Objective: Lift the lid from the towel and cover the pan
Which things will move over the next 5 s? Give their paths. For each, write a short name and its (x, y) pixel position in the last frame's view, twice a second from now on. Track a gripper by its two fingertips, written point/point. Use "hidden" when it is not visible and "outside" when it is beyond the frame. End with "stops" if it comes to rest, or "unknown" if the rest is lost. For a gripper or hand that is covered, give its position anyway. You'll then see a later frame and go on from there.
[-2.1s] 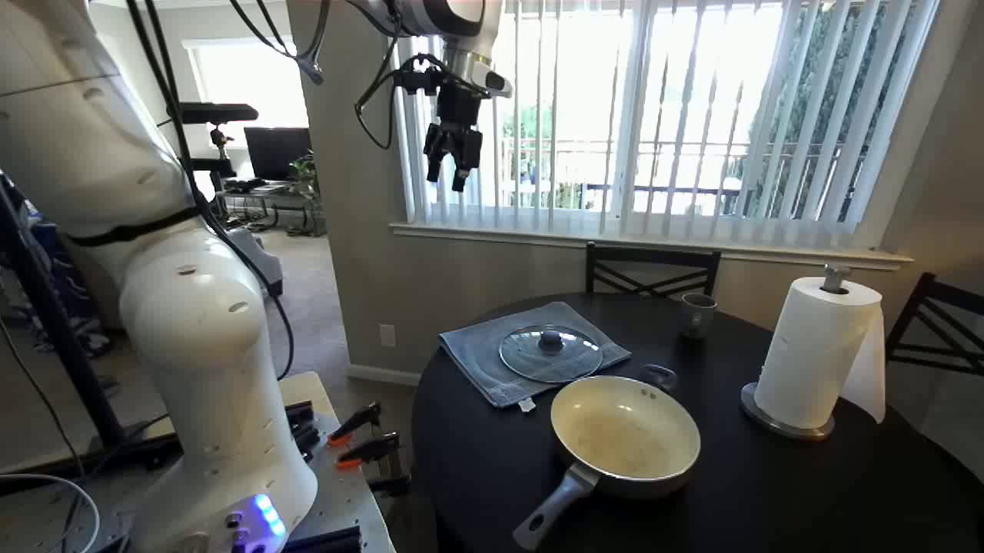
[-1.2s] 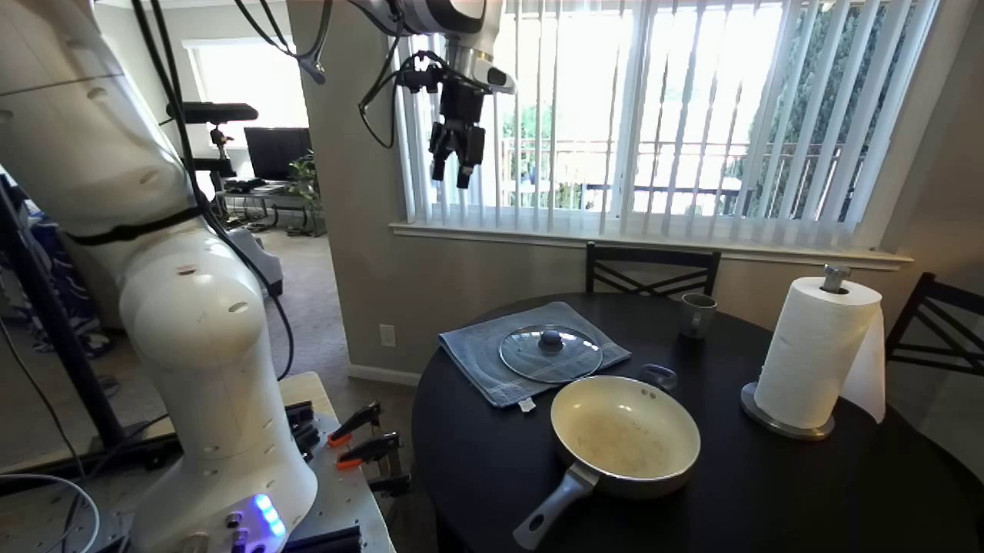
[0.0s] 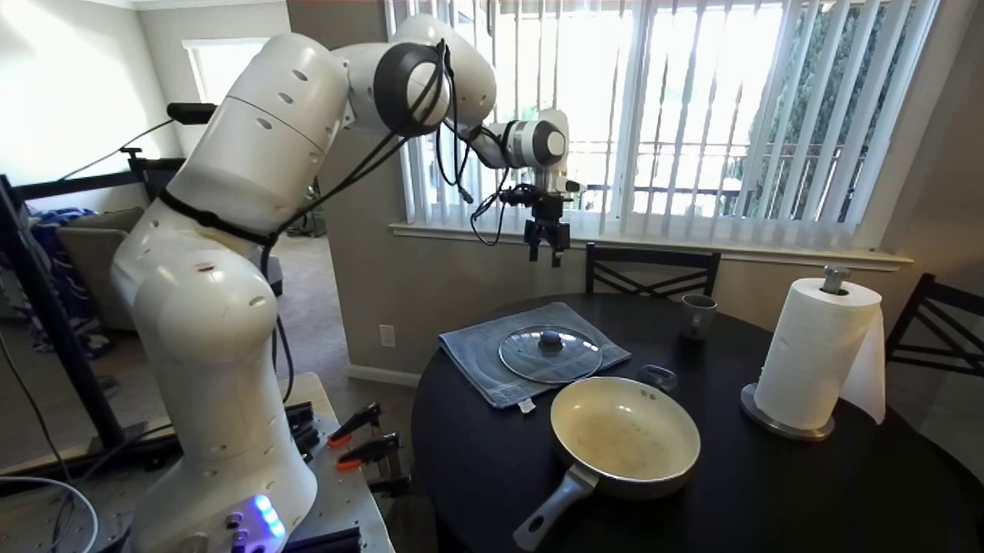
gripper: (556, 267)/(535, 262) (563, 274)/(545, 268) (561, 289)/(543, 279) (560, 323)/(544, 307) (556, 343)/(541, 326) (553, 347)/(538, 331) (554, 346)/(539, 330) (554, 346)/(539, 330) (552, 348)/(543, 338) (552, 348)/(543, 338) (558, 344)/(544, 329)

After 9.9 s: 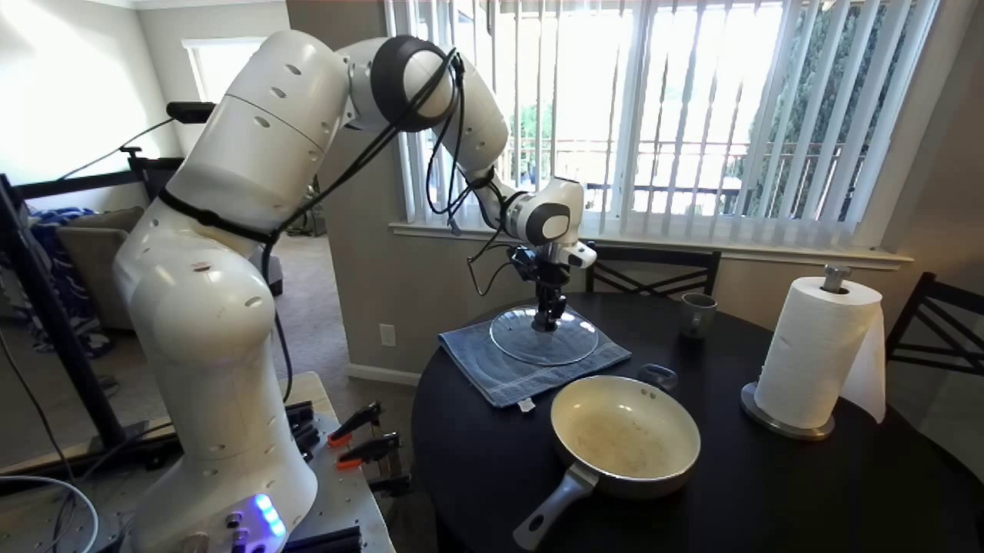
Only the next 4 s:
glass lid with dark knob: (544, 335) (556, 349) (577, 366) (604, 386) (614, 401) (619, 408) (623, 412) stops
gripper: (549, 330)/(542, 319) (560, 341)/(555, 328) (579, 360)/(577, 345) (607, 380)/(607, 363) (613, 396)/(615, 378) (620, 406)/(624, 388) (624, 415)/(629, 398) (625, 408)/(631, 392) (624, 407)/(631, 385)

